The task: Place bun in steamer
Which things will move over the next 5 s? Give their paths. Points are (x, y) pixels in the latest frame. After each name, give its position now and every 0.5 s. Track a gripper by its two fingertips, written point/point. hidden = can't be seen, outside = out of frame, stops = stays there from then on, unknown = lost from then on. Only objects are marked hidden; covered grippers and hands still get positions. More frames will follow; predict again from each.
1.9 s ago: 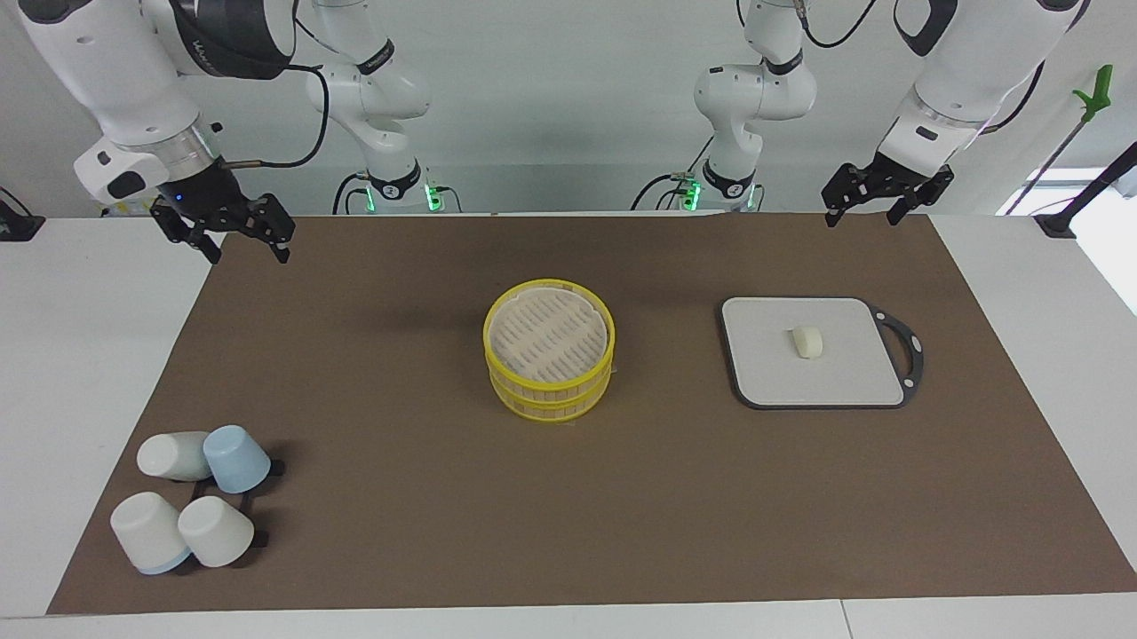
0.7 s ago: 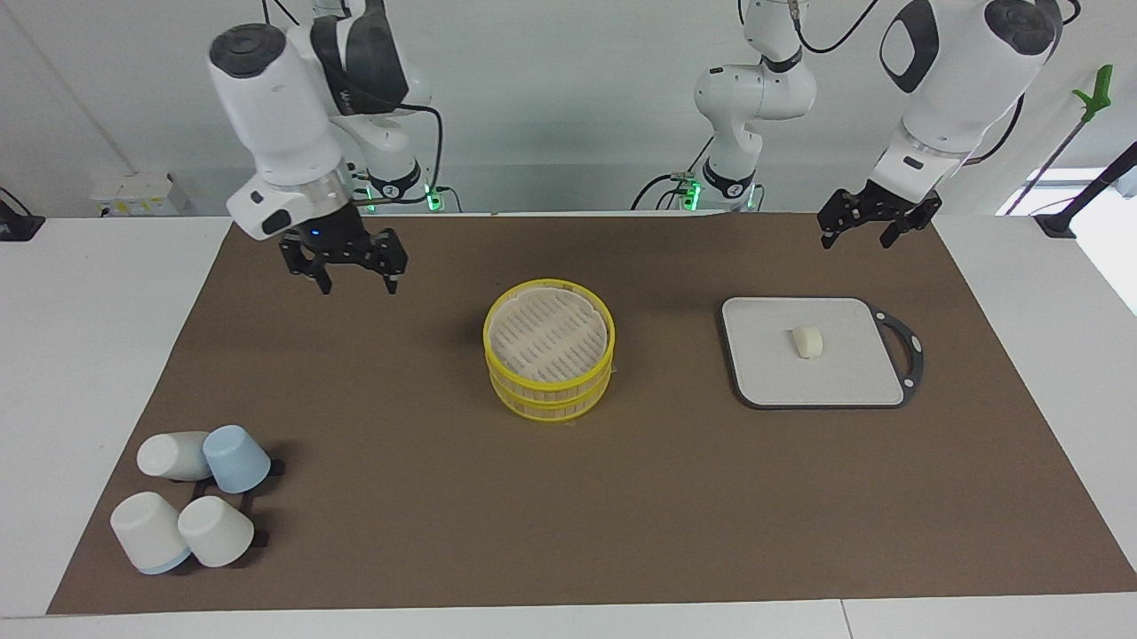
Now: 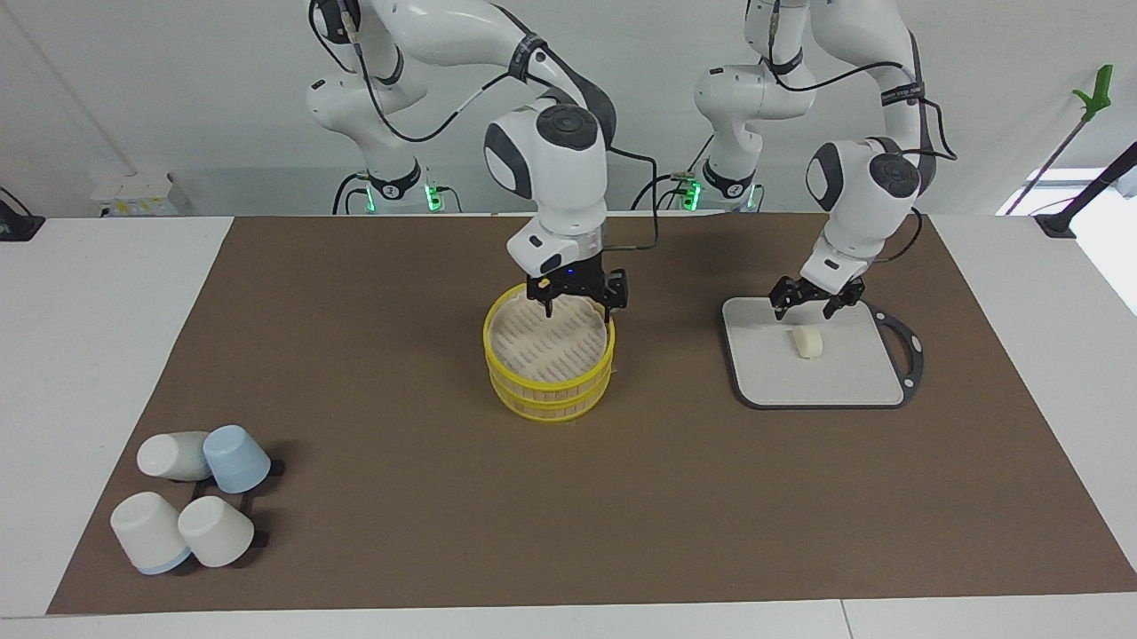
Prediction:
yellow-rimmed steamer lid: (549, 339) (549, 339) (549, 339) (545, 334) (479, 358) (355, 398) (318, 409) (307, 416) (307, 416) (320, 408) (410, 369)
small white bun: (807, 341) (807, 341) (805, 342) (808, 345) (817, 334) (691, 327) (606, 329) (560, 343) (549, 346) stops
robot's left gripper: (778, 324)/(822, 322) (778, 332)/(823, 332) (788, 338)/(809, 338) (794, 341)/(808, 341) (808, 328)/(822, 328) (687, 323)/(702, 321) (569, 327)/(583, 327) (542, 342)/(556, 342) (525, 339)/(565, 338) (580, 328)/(627, 321) (695, 300)/(743, 291)
robot's right gripper: (564, 319)/(616, 323) (579, 320)/(630, 324) (580, 325)/(626, 328) (601, 332)/(611, 333) (568, 339)/(574, 339) (431, 378)/(438, 377) (379, 390)/(386, 388) (382, 389)/(389, 388) (378, 389)/(385, 387) (385, 386)/(392, 385) (494, 360)/(501, 360)

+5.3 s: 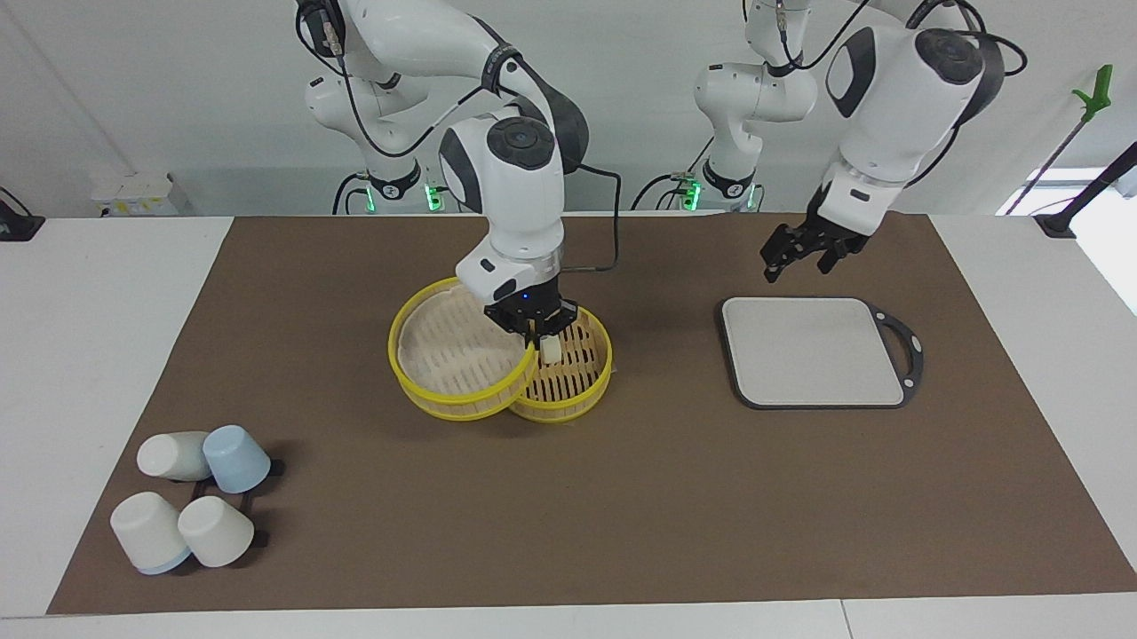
yellow-rimmed steamer lid: (462, 348) (518, 344) (545, 337) (557, 336) (560, 337) (555, 339) stops
robot's left gripper: (775, 278)/(824, 269) (840, 246)/(893, 239) (837, 232)/(892, 228) (851, 228)/(909, 223) stops
robot's right gripper: (529, 347)/(535, 348) (577, 349)/(583, 350) (606, 347)/(612, 347) (621, 337)/(627, 337) (621, 338)/(626, 338) (613, 341)/(618, 341) (609, 341)/(614, 341) (608, 342)/(613, 342) (582, 345)/(621, 344) (418, 337)/(483, 331) (288, 293)/(359, 294)

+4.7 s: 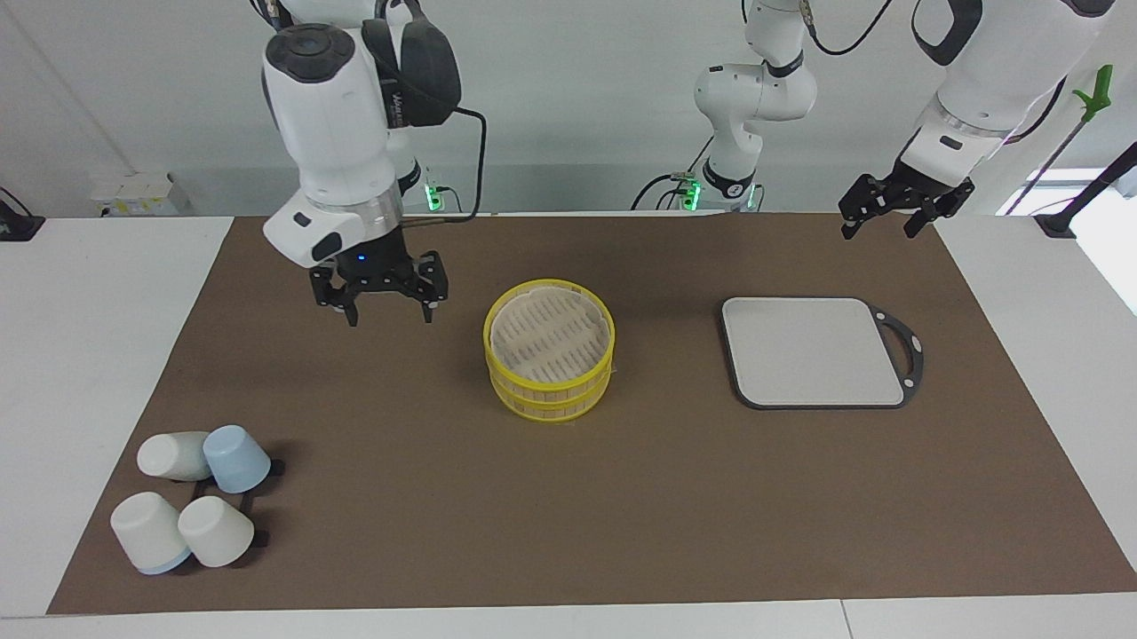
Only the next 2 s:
robot's right gripper: (357, 323)/(426, 320) (259, 282)/(329, 285) (234, 272)/(301, 274) (215, 266)/(280, 270) (223, 269)/(289, 268)

